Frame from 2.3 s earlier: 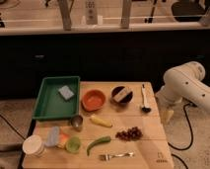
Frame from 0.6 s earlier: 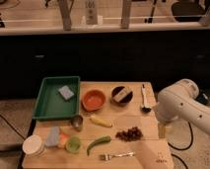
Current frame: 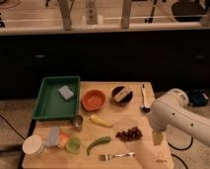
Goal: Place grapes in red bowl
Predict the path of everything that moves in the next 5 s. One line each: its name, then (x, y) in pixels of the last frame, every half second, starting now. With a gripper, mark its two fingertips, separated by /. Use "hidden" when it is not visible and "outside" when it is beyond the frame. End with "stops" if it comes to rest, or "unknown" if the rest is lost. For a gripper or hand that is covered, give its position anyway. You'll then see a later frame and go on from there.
robot's right gripper: (158, 142)/(148, 116) (154, 145)/(144, 120) (150, 147)/(141, 123) (148, 149)/(139, 124) (146, 150)/(138, 125) (144, 150)/(138, 125) (142, 150)/(137, 125) (141, 150)/(136, 126) (140, 150)/(136, 126) (139, 150)/(136, 127) (139, 149)/(136, 128)

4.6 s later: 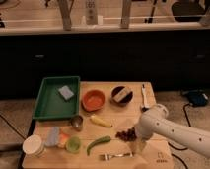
bunch of purple grapes: (130, 134) (130, 136) (130, 136) (131, 135) (133, 131) (134, 126) (133, 120) (130, 116) (127, 113) (125, 110) (122, 107)
robot's right gripper: (139, 150)/(136, 127) (138, 148)/(136, 129) (139, 143)/(137, 134) (139, 135)/(139, 134) (139, 130)/(139, 128) (139, 124)/(139, 123) (137, 117)/(137, 116) (135, 113)/(134, 111) (132, 108)/(132, 107) (128, 105)/(128, 103) (125, 103)/(125, 102)

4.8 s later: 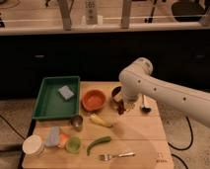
bunch of purple grapes: (123, 108) (121, 106) (118, 104) (116, 102) (114, 101) (113, 100) (112, 99) (111, 98) stops
robot's right gripper: (127, 104)/(126, 102) (125, 102)/(124, 101) (122, 100)/(122, 99) (120, 99)/(119, 97) (118, 97)/(117, 95) (116, 95)/(115, 94) (115, 94)/(114, 93) (114, 94)/(113, 92) (113, 93)/(112, 92) stops

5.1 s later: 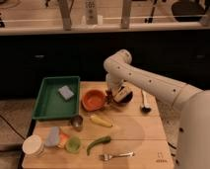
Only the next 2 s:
bunch of purple grapes: (110, 97) (108, 97) (107, 98) (105, 98) (103, 98)
robot's right gripper: (112, 92)/(111, 91) (110, 92)/(109, 91) (109, 92)/(108, 91) (107, 92)/(106, 91) (105, 92)/(104, 92)

